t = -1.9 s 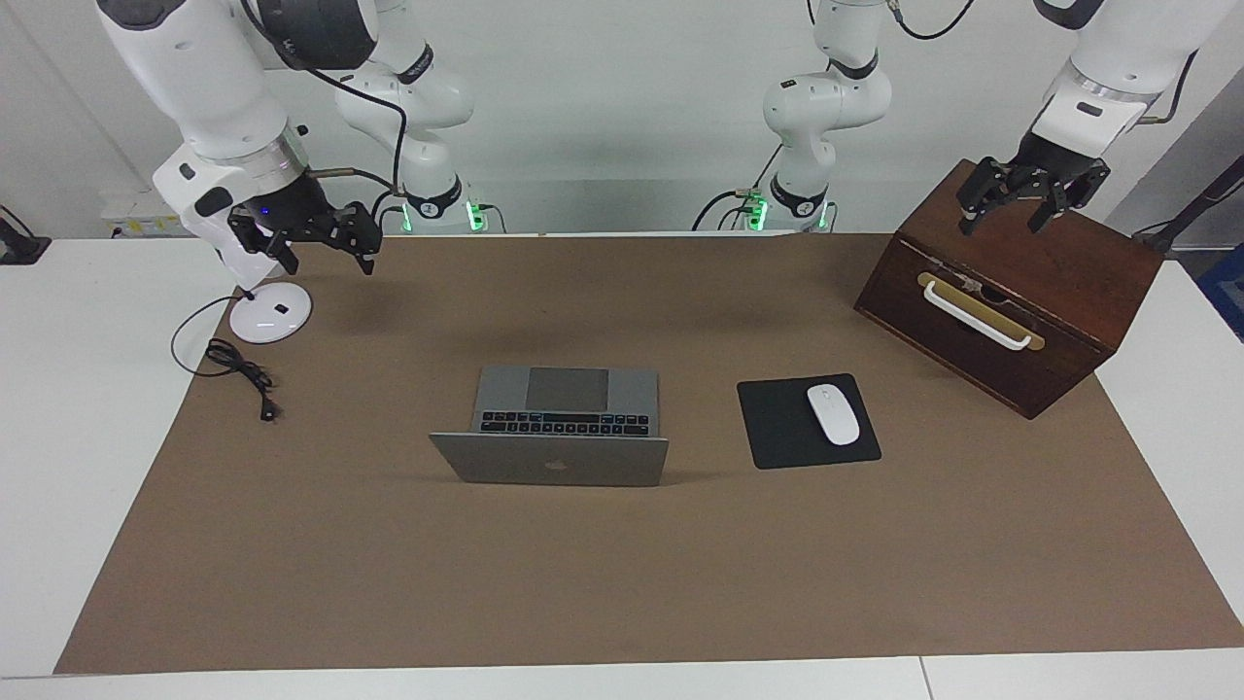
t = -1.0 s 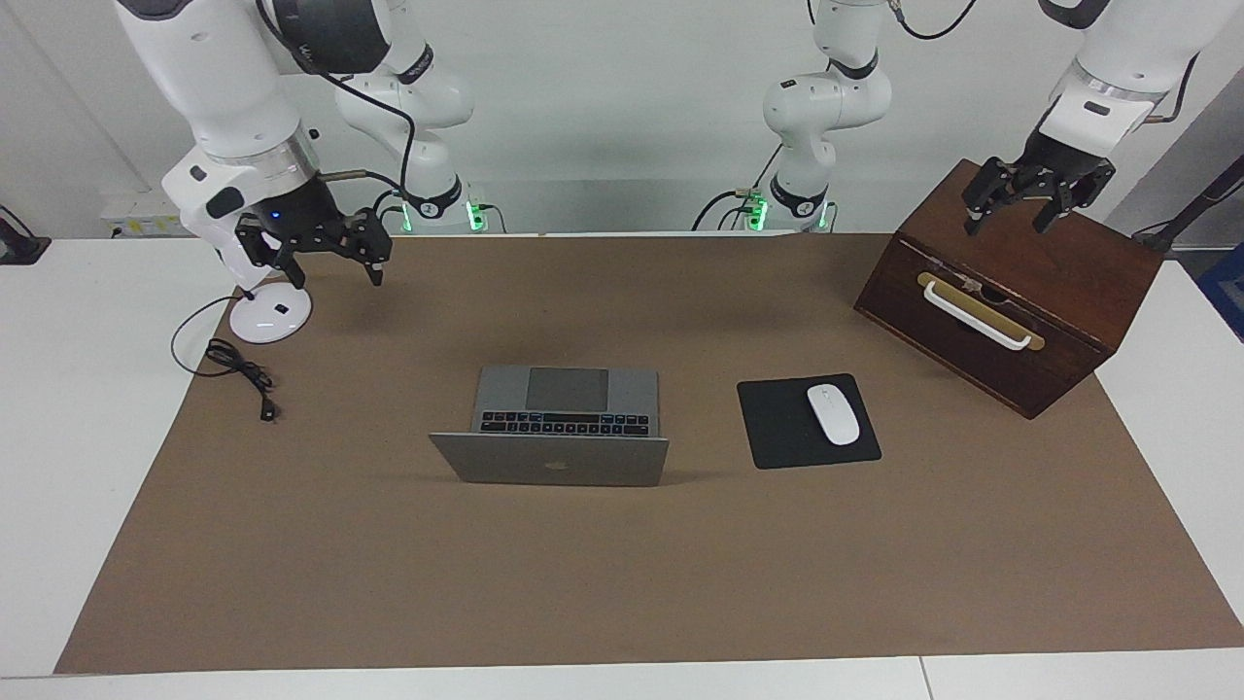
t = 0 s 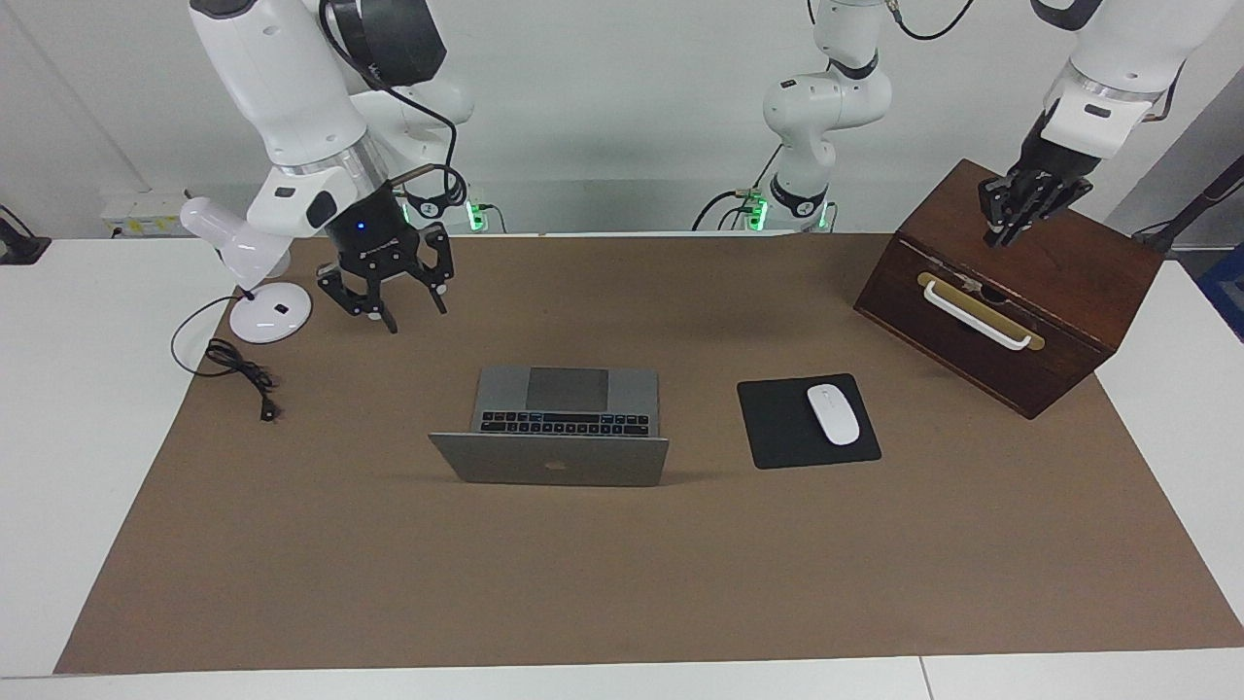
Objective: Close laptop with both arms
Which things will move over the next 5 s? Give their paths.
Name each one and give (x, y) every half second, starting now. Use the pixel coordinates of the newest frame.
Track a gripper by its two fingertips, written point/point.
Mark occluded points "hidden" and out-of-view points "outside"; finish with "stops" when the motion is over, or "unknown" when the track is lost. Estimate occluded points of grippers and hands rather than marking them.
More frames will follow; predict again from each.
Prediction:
robot's left gripper: (992, 241)/(1007, 239) (957, 261)/(957, 261) (854, 301)/(854, 301) (784, 301)/(784, 301) (741, 321)/(741, 321) (692, 355)/(693, 356) (670, 373)/(670, 373) (654, 384)/(654, 384) (639, 386)/(640, 386) (641, 388)/(641, 388) (652, 394)/(652, 394)
robot's right gripper: (394, 327)/(438, 310) (442, 374)/(466, 361) (488, 428)/(489, 428) (507, 457)/(508, 457) (526, 478)/(526, 478) (526, 488)/(526, 487) (527, 488)/(527, 487) (527, 487)/(528, 487) stops

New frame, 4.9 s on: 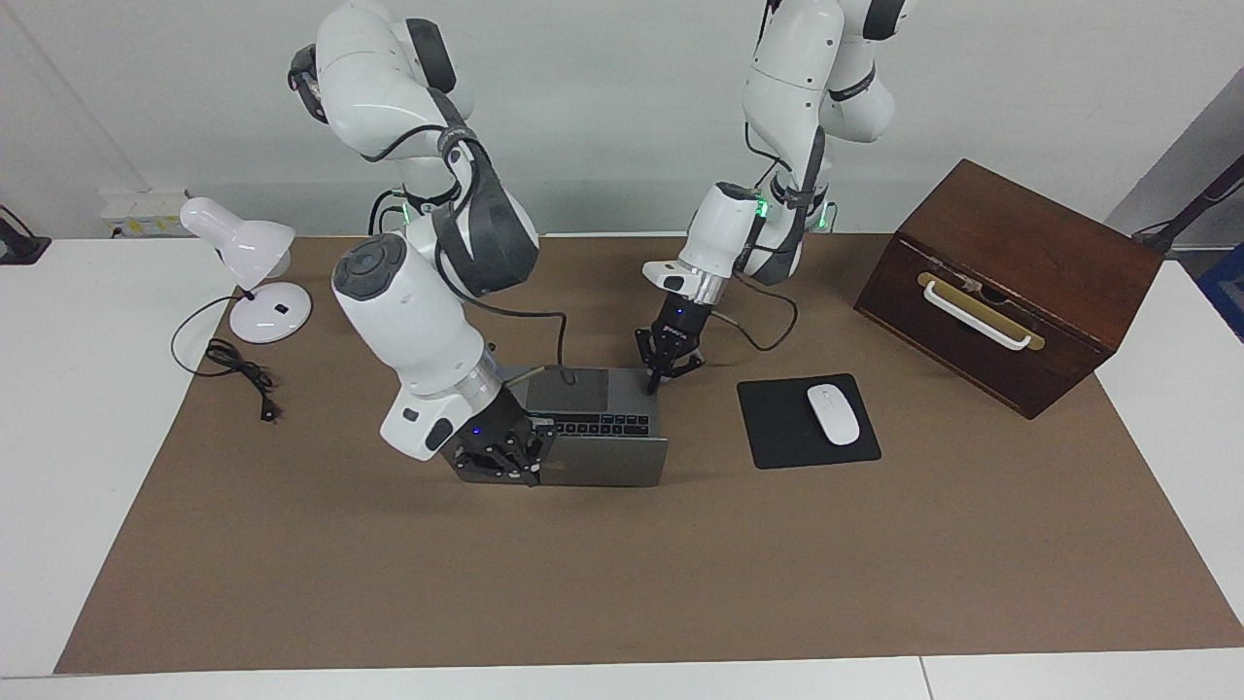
robot's right gripper: (532, 482)/(533, 482) (543, 471)/(543, 471) (546, 451)/(546, 451) (541, 430)/(542, 430) (539, 417)/(539, 417) stops

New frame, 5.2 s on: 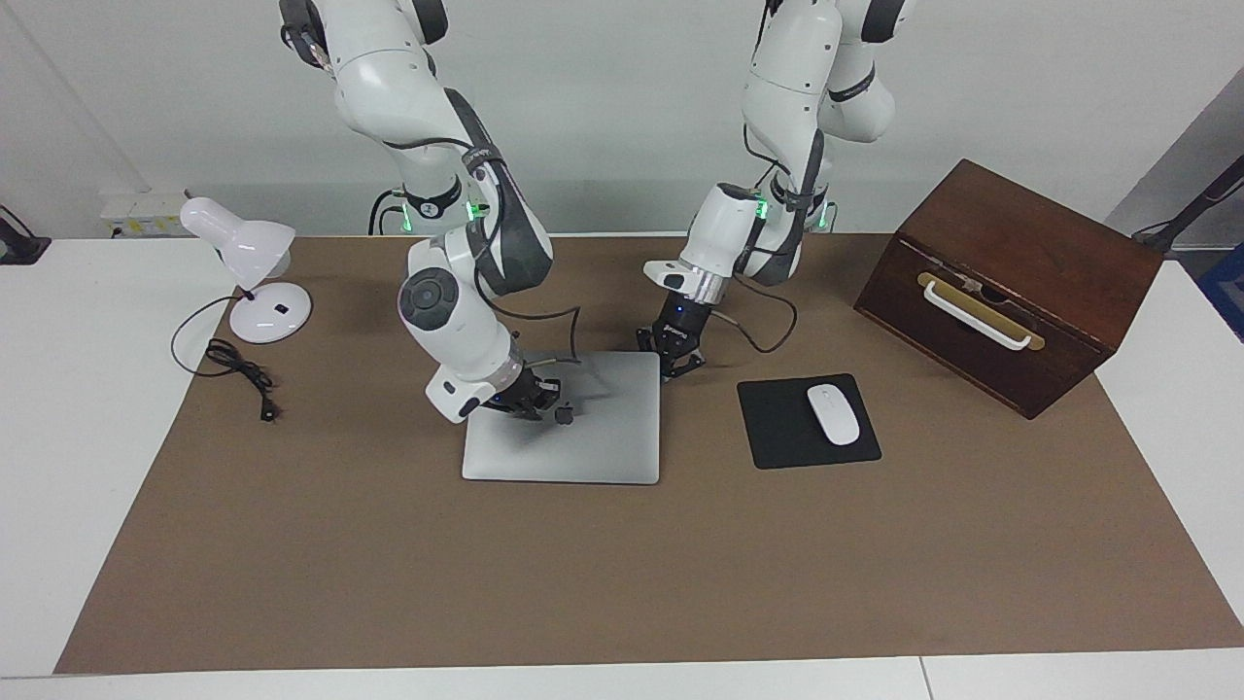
robot's left gripper: (652, 394)/(652, 394) (652, 394)/(652, 394) (652, 394)/(652, 394) (657, 385)/(657, 385) (694, 337)/(695, 337) (763, 261)/(764, 261) (845, 226)/(875, 235) (933, 211)/(994, 218) (963, 209)/(1025, 212) (987, 237)/(1049, 236) (990, 235)/(1052, 234)
robot's right gripper: (537, 416)/(537, 416) (531, 402)/(532, 402) (522, 380)/(523, 380) (482, 359)/(508, 356) (442, 332)/(505, 326) (406, 311)/(470, 303) (387, 291)/(452, 282) (381, 272)/(448, 263) (359, 263)/(428, 257) (336, 263)/(407, 258) (332, 267)/(403, 262)

